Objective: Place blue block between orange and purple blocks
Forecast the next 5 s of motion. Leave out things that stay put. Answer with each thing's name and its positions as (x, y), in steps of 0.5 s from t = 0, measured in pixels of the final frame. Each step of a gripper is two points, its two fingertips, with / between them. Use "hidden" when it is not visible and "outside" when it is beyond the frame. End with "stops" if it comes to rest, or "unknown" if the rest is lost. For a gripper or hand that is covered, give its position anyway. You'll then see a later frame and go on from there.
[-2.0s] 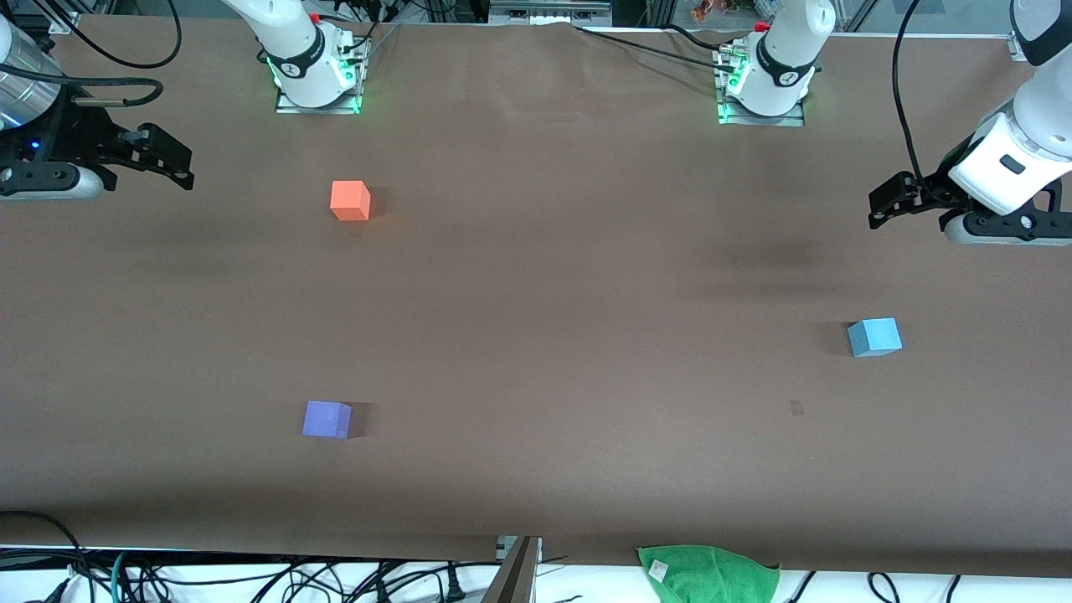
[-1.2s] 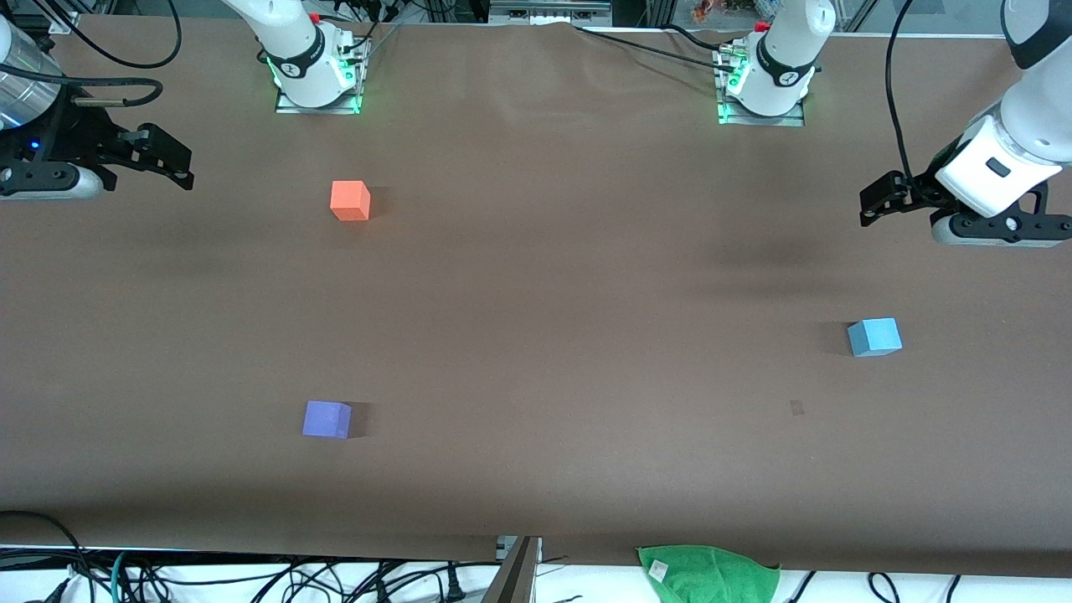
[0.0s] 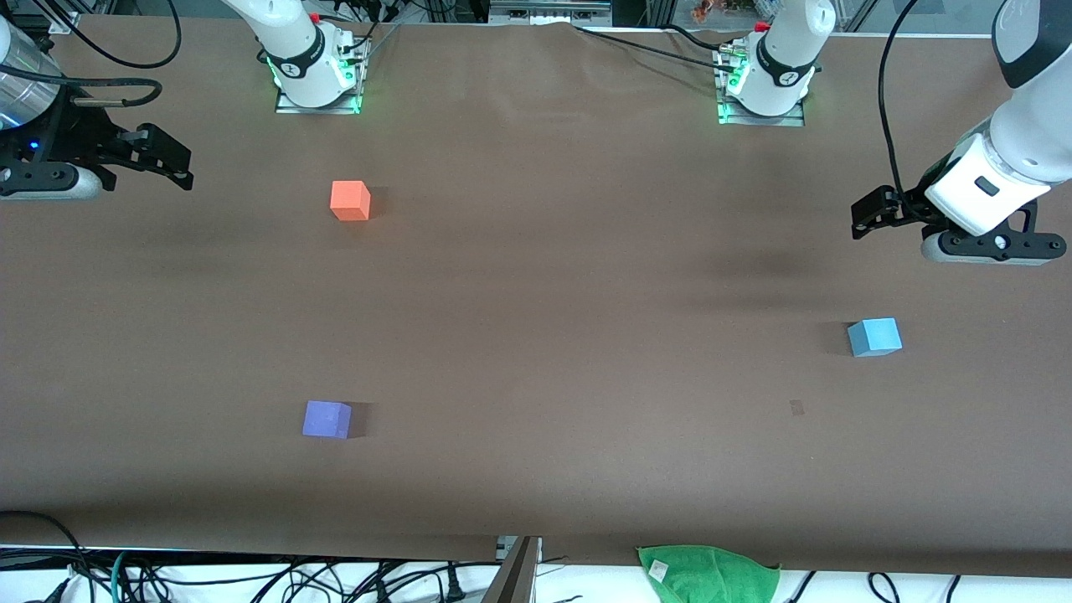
light blue block: (874, 337) (874, 337) (874, 337) (874, 337) (874, 337) (874, 337) (869, 335) (812, 320) (688, 291) hidden hidden
robot's left gripper: (856, 232)/(920, 235) (862, 239)/(926, 241) (890, 294)/(947, 293) (861, 334)/(910, 335) (852, 342)/(898, 342) (855, 337)/(900, 337) (855, 338)/(884, 338) (816, 311)/(847, 317) (637, 273)/(668, 280) (549, 278)/(576, 280) (539, 289)/(582, 288)
robot's right gripper: (117, 184)/(187, 183) (116, 184)/(186, 183) (116, 184)/(186, 183) (115, 184)/(185, 183) (114, 184)/(184, 184) (114, 184)/(184, 184) (114, 185)/(184, 184) (114, 185)/(184, 185) (112, 188)/(183, 188) (110, 193)/(181, 193) (124, 218)/(192, 218)

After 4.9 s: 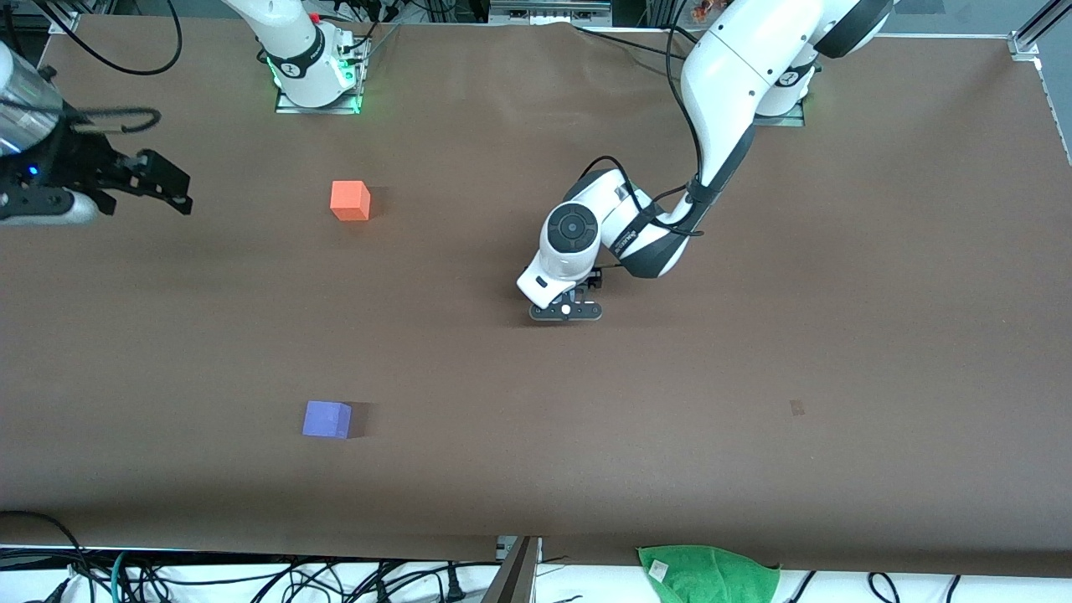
light blue block: hidden (558, 285) (558, 285) (558, 285) (558, 285) (558, 285) (558, 285) (535, 287) (456, 294) (378, 301) (340, 305)
robot's left gripper: (539, 285)/(579, 285) (554, 272)/(605, 270) (748, 255)/(808, 231) (853, 257)/(920, 248) (877, 237)/(941, 234) (876, 210)/(942, 213) stops
robot's right gripper: (117, 208)/(186, 208) (147, 233)/(212, 232) (263, 259)/(320, 254) (442, 271)/(493, 271) (522, 281)/(568, 276) (535, 289)/(579, 283) (538, 295)/(580, 290) (528, 313)/(554, 312) (403, 339)/(432, 333) (316, 326)/(344, 322) (328, 318)/(354, 315)

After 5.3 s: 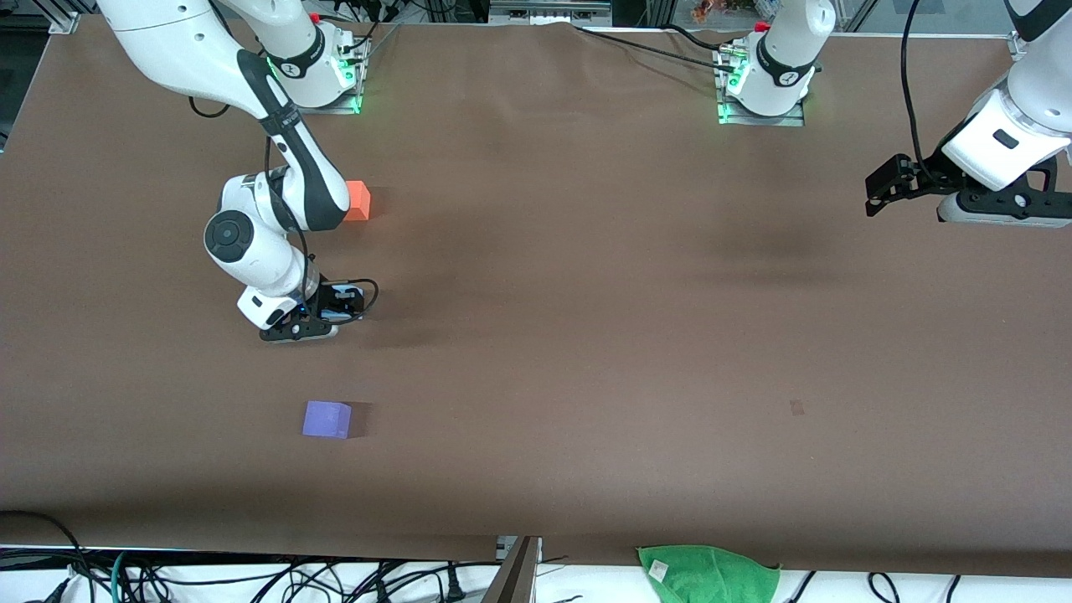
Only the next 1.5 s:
robot's right gripper: (327, 318)/(354, 315) (298, 327)/(341, 324) (266, 310)/(314, 307) (209, 231)/(266, 228)

